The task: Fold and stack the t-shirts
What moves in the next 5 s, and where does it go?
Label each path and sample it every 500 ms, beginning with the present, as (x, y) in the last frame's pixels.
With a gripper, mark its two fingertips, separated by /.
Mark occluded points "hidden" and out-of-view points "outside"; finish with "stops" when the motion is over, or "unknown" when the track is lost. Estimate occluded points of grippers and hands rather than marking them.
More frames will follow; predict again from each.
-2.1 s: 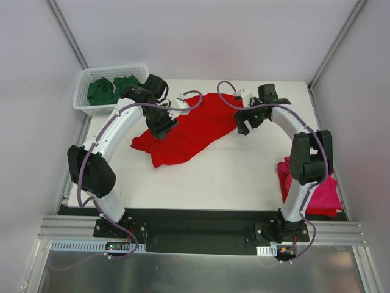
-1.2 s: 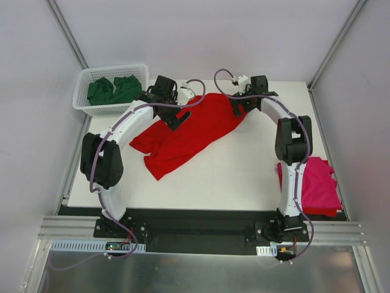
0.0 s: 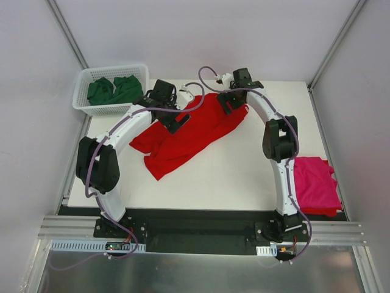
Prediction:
robot's left gripper: (164, 113)/(177, 129) (162, 114)/(175, 130) (161, 115)/(174, 131) (161, 115)/(174, 132) (163, 121)/(177, 137) (159, 119)/(173, 135) (136, 117)/(154, 131) (132, 119)/(150, 133) (135, 123)/(152, 136) (138, 123)/(155, 135) (142, 143)/(157, 158)
robot's right gripper: (226, 112)/(237, 104) (233, 118)/(242, 111) (233, 109)/(233, 109) (215, 95)/(226, 80) (227, 124)/(239, 112) (215, 127)/(225, 119) (208, 131)/(217, 120) (198, 106)/(208, 94) (216, 118)/(227, 107) (216, 127)/(227, 120) (215, 133)/(226, 125)

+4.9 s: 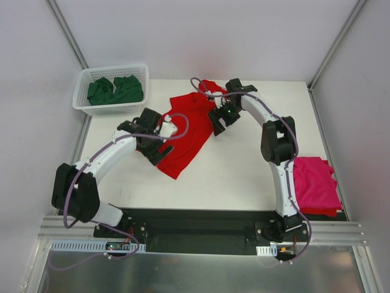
red t-shirt: (183, 127) (183, 127) (183, 127) (184, 127) (185, 133) (187, 140) (189, 131) (183, 132) (183, 136) (185, 138) (186, 138)
robot's left gripper: (143, 146)/(157, 162) (144, 160)/(154, 177) (151, 154)/(160, 170) (157, 152)/(164, 166) (163, 165)/(164, 165) (177, 175)/(178, 176) (178, 144)/(178, 145) (172, 127)/(172, 128) (169, 137)/(170, 137) (166, 146)/(166, 147) (166, 146)/(167, 147)
robot's right gripper: (216, 135)/(226, 126) (223, 133)/(233, 125) (225, 136)/(235, 128) (225, 136)/(236, 128) (226, 136)/(236, 128) (227, 135)/(237, 127) (226, 135)/(237, 127) (212, 144)/(221, 138) (212, 137)/(218, 121) (207, 124)/(214, 108) (211, 127)/(214, 120)

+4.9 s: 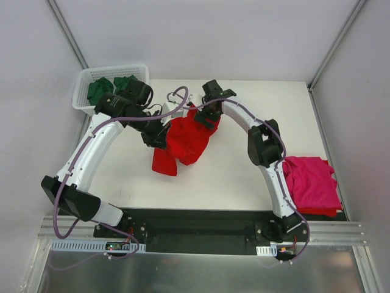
red t-shirt: (185, 138) (188, 140) (202, 147) (205, 169) (207, 161) (201, 145) (194, 146) (195, 145) (196, 143) (193, 141) (193, 140)
robot's left gripper: (166, 146)/(167, 147) (166, 147)/(166, 148) (163, 155)/(163, 156) (150, 170)/(150, 171) (153, 158)/(154, 159) (139, 115)/(151, 134) (133, 118)/(147, 136) (153, 149)/(161, 166) (154, 150)/(162, 166) (149, 150)/(158, 167) (149, 151)/(158, 168)
robot's right gripper: (209, 128)/(214, 115) (218, 128)/(218, 128) (245, 134)/(245, 134) (265, 156)/(265, 156) (264, 135)/(264, 135) (251, 120)/(260, 113) (241, 135)/(251, 126) (236, 152)/(242, 146) (235, 139)/(242, 132) (226, 125)/(235, 117) (221, 121)/(230, 113)

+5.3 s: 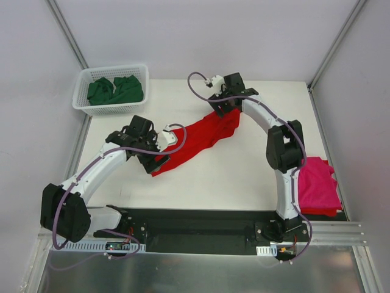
robot's left gripper: (149, 152)/(158, 169) (148, 155)/(157, 172) (149, 157)/(157, 173) (149, 157)/(157, 173) (149, 158)/(158, 174) (148, 157)/(157, 172) (142, 154)/(152, 169) (143, 154)/(153, 169) (143, 155)/(153, 170) (144, 158)/(155, 172) (146, 157)/(156, 172)
robot's right gripper: (217, 114)/(226, 105) (217, 123)/(227, 114) (225, 125)/(228, 121) (224, 127)/(227, 123) (225, 135)/(231, 123) (220, 135)/(224, 123) (221, 132)/(225, 122) (225, 120)/(226, 117) (225, 123)/(227, 117) (226, 120)/(226, 120) (226, 121)/(226, 121)

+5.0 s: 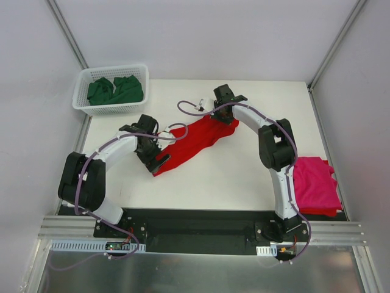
red t-shirt: (193, 139) (191, 140) (192, 137) (200, 128) (204, 112) (195, 144) (137, 157) (172, 77) (168, 100) (173, 123) (228, 115)
robot's left gripper: (146, 157)/(156, 172) (153, 160)/(161, 175) (157, 167)/(157, 168) (148, 137)/(149, 138) (128, 110)/(129, 111) (106, 103)/(108, 104) (138, 94)/(139, 95) (145, 7)/(147, 9) (146, 22)/(147, 23) (168, 27)/(169, 29) (245, 49)/(246, 51)
robot's right gripper: (226, 121)/(226, 121) (227, 121)/(227, 121) (229, 123)/(229, 123) (239, 94)/(239, 94) (269, 82)/(269, 82) (300, 84)/(300, 84) (265, 90)/(265, 90) (255, 98)/(255, 98) (250, 106)/(250, 106) (250, 109)/(250, 109) (305, 114)/(310, 113)

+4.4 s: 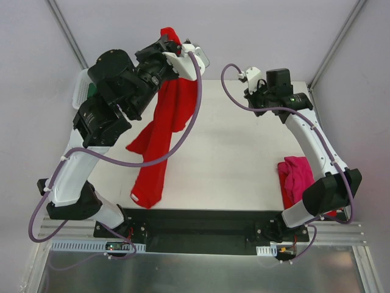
red t-shirt: (163, 125) (217, 116) (265, 109) (250, 112) (192, 103) (216, 95) (264, 107) (233, 116) (180, 132) (177, 131) (177, 131)
robot's left gripper: (166, 35)/(168, 37) (226, 40)/(227, 42) (285, 54)/(285, 56) (224, 49)/(224, 50) (181, 36)/(180, 38) (233, 46)/(233, 47) (268, 23)/(268, 24) (187, 57)/(187, 58) (111, 57)/(121, 80) (132, 102)/(140, 123) (123, 98)/(135, 117)
robot's right gripper: (250, 107)/(250, 107) (277, 114)/(277, 114) (334, 128)/(343, 128) (303, 130)/(327, 129) (289, 133)/(310, 130) (289, 141)/(311, 138) (305, 145)/(330, 145) (300, 148)/(324, 147) (287, 145)/(308, 142) (240, 136)/(254, 125) (224, 118)/(234, 108)

